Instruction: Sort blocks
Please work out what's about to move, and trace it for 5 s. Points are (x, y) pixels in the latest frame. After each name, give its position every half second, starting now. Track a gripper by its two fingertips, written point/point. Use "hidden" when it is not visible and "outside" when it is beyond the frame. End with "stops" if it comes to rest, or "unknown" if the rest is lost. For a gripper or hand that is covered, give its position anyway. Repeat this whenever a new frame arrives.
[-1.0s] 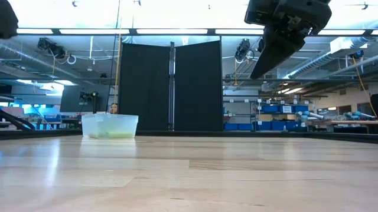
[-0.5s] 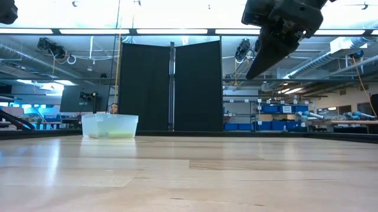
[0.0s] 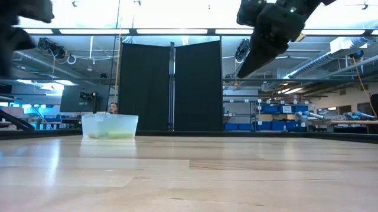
robot's left gripper: (1, 76)/(1, 76) (74, 68)/(74, 68) (112, 61)/(112, 61) (130, 57)/(130, 57) (131, 53)/(131, 53) (132, 54)/(132, 54) (119, 57)/(119, 57) (109, 51)/(109, 51) (105, 61)/(105, 60) (106, 60)/(105, 59) (105, 63)/(105, 63)
robot's right gripper: (241, 77)/(241, 77) (236, 81)/(236, 81) (230, 80)/(230, 80) (222, 82)/(222, 82) (234, 86)/(234, 86) (261, 75)/(261, 75) (275, 74)/(275, 74) (290, 75)/(290, 75) (289, 67)/(289, 67) (287, 80)/(287, 81) (288, 59)/(288, 59)

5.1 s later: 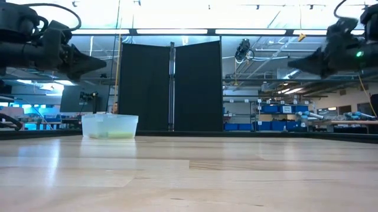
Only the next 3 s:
robot's right gripper: (287, 65)/(287, 65) (287, 76)/(287, 76) stops

